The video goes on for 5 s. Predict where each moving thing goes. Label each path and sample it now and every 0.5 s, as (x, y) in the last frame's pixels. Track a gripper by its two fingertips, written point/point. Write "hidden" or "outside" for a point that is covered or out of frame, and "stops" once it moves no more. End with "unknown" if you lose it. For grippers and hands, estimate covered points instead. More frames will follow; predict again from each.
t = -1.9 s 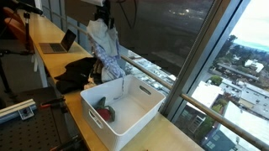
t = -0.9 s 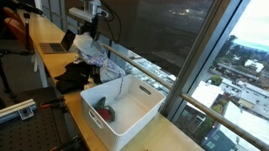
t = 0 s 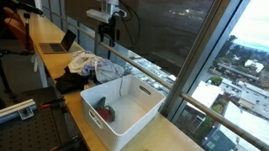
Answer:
purple patterned garment: (94, 64) (94, 64) (93, 64) (93, 64) (93, 64) (93, 64) (92, 63) (89, 63) (82, 64) (81, 65) (81, 66)
light grey cloth: (108, 71) (108, 71) (107, 72) hidden hidden hidden hidden (104, 69) (103, 66) (103, 67) (103, 69)
red and green plush toy: (105, 112) (105, 112) (105, 112) (105, 112) (105, 113) (107, 109) (112, 89) (110, 67) (99, 49) (96, 48) (97, 53)
gripper: (113, 46)/(102, 42) (124, 73)/(113, 67) (117, 99)/(109, 90) (112, 115)/(104, 104) (110, 121)/(104, 111) (110, 119)/(107, 115) (122, 97)/(121, 96) (115, 67)/(114, 67) (100, 47)/(99, 47) (101, 49)/(99, 49) (101, 56)/(100, 56)

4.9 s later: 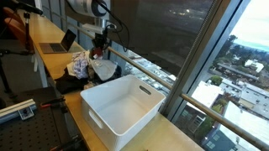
red and green plush toy: (97, 52) (97, 56) (97, 59) (98, 59) (99, 58) (99, 58) (99, 58) (99, 58) (98, 58) stops
gripper: (101, 55)/(100, 55) (100, 61)/(99, 60) (100, 63)/(99, 62) (105, 63)/(99, 61) (110, 58)/(100, 54) (110, 55)/(100, 52) (110, 56)/(100, 52) (110, 56)/(100, 52) (110, 56)/(100, 52) (101, 57)/(91, 54) (97, 65)/(87, 61)

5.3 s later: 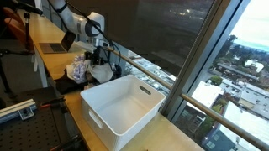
purple patterned garment: (79, 69) (81, 68) (86, 64) (93, 59) (100, 53) (105, 53) (109, 55) (113, 57) (119, 64) (120, 77) (115, 87)
cream knit towel: (75, 69) (76, 68) (79, 63) (88, 50) (100, 34) (115, 33) (131, 36) (146, 36) (154, 40) (150, 60) (135, 79)
light grey cloth: (100, 72) (102, 71) (107, 68) (112, 59) (118, 46) hidden hidden hidden hidden (162, 28) (141, 51)
red and green plush toy: (99, 62) (100, 60) (106, 55) (118, 38) (131, 14) hidden hidden hidden hidden hidden (158, 33)
brown plush toy: (92, 77) (92, 76) (95, 76) (99, 75) (104, 75) (109, 75) (114, 73) (122, 71) (129, 67) hidden (112, 78)
gripper: (97, 70)/(89, 67) (95, 67)/(91, 66) (100, 58)/(97, 57) (112, 49)/(110, 48) (125, 23)/(122, 23) (134, 0)/(130, 1) outside outside outside outside (147, 37)/(144, 37)

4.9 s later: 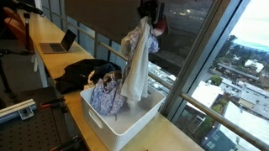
purple patterned garment: (116, 86) (115, 91) (115, 97) (114, 102) (114, 102) (114, 102) (114, 102) (114, 102) stops
cream knit towel: (135, 75) (132, 90) (130, 104) (127, 117) stops
light grey cloth: (143, 48) (134, 60) (125, 71) (117, 82) (117, 83) (117, 83) (117, 83) (117, 83) (117, 85) (117, 86) (124, 94)
red and green plush toy: (160, 27) (154, 50) (148, 74) (142, 96) stops
gripper: (153, 30)/(149, 30) (135, 53)/(132, 53) (130, 64)/(121, 61) (129, 63)/(118, 58) (111, 62)/(101, 57) (105, 67)/(95, 62) (115, 63)/(106, 59) (115, 68)/(105, 64) (113, 76)/(104, 71) (112, 80)/(107, 77) (121, 77)/(120, 76)

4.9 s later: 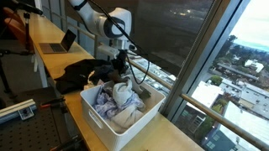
purple patterned garment: (113, 104) (108, 103) (105, 103) stops
light grey cloth: (122, 92) (131, 104) (129, 106) stops
brown plush toy: (115, 79) (123, 89) (117, 98) stops
dark blue garment: (106, 74) (106, 74) (106, 74) (106, 74) (106, 74) (106, 74) (106, 75) (107, 78) (106, 75) (105, 72) (111, 59)
pale pink cloth: (92, 83) (92, 83) (92, 83) (92, 83) (92, 83) (92, 83) (92, 84) (90, 87) (91, 85) (91, 83) (98, 75)
gripper: (119, 77)/(118, 77) (130, 80)/(128, 79) (126, 89)/(119, 83) (115, 73)/(105, 68) (105, 68)/(96, 64) (112, 64)/(101, 63) (110, 79)/(100, 76) (107, 89)/(99, 84) (106, 88)/(102, 85) (104, 79)/(102, 78) (108, 61)/(107, 60)

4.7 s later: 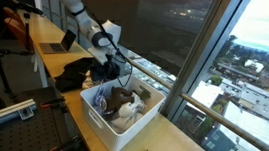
purple patterned garment: (105, 103) (105, 103) (105, 103) (105, 103) (104, 103) (100, 99) (100, 99) (100, 99) (100, 99) (101, 100) (101, 102)
brown plush toy: (118, 99) (118, 99) (118, 99) (117, 101) (115, 105) hidden hidden hidden hidden hidden hidden
dark blue garment: (105, 71) (115, 53) (124, 35) (128, 43) (127, 69) (128, 103) (129, 107) (129, 107) (130, 107) (132, 109) (133, 110)
pale pink cloth: (91, 82) (102, 71) (113, 60) (117, 69) (115, 91) (111, 100) (113, 99) (113, 99) (113, 100) (114, 101) (115, 102)
gripper: (103, 73)/(103, 72) (112, 55)/(112, 55) (130, 35)/(129, 35) (131, 48)/(130, 48) (133, 71)/(133, 71) (137, 75)/(130, 70) (117, 57)/(107, 52) (95, 68)/(86, 63) (91, 85)/(83, 79) (93, 93)/(86, 86) (95, 90)/(87, 84)

